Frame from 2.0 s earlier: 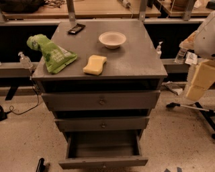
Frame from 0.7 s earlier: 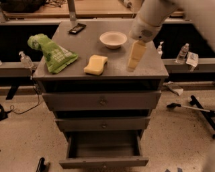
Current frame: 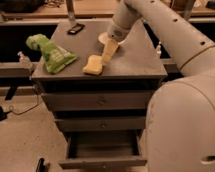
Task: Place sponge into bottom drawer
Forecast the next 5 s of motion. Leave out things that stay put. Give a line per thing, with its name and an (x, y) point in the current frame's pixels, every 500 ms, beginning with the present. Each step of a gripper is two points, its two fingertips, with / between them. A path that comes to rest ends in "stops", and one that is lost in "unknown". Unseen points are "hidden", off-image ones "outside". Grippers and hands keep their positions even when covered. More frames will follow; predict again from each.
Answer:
robot gripper: (104, 64)/(105, 52) (97, 71)/(99, 58) (93, 75)/(95, 60) (92, 75)/(95, 61) (94, 72)/(96, 59) (99, 66)/(101, 57) (99, 67)/(101, 55) (97, 74)/(99, 59) (94, 80)/(96, 63) (92, 81)/(95, 66) (92, 79)/(94, 67)

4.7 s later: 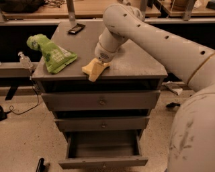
yellow sponge: (96, 67) (96, 67) (105, 72) (113, 77) (113, 79) (113, 80) (113, 80) (113, 80) (113, 80) (114, 82) (119, 88)
robot gripper: (92, 80)/(94, 67) (92, 78)/(94, 68) (100, 83)/(101, 73) (107, 89)/(108, 78) (106, 91)/(107, 80) (105, 92)/(106, 81) (105, 92)/(106, 81) (105, 92)/(106, 81) (105, 92)/(106, 81) (107, 94)/(108, 83) (113, 101)/(113, 89)

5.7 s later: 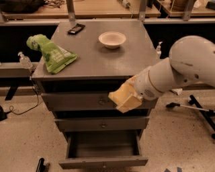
yellow sponge: (125, 96) (119, 114) (107, 126) (102, 127) (101, 130) (105, 136) (111, 147) (113, 155) (111, 153) (106, 144) (104, 141)
robot gripper: (120, 110)/(119, 96) (111, 126)/(111, 115) (96, 134)/(98, 125) (92, 135)/(94, 127) (91, 137)/(94, 129) (95, 143)/(97, 135) (101, 154)/(103, 146) (104, 161)/(106, 154) (102, 158)/(104, 151) (98, 149)/(100, 143) (97, 146)/(99, 140)

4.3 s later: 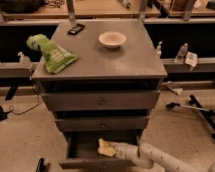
yellow sponge: (106, 145) (105, 142) (105, 142) (105, 142) (105, 142) (105, 142) (102, 146) (99, 149) stops
robot gripper: (99, 150)/(101, 144) (97, 147)/(100, 141) (97, 146)/(100, 141) (98, 146)/(100, 141) (98, 146)/(100, 141) (98, 146)/(100, 141) (96, 147)/(100, 142) (94, 148)/(99, 143) (95, 148)/(100, 143) (97, 147)/(102, 143) (99, 145)/(104, 142)

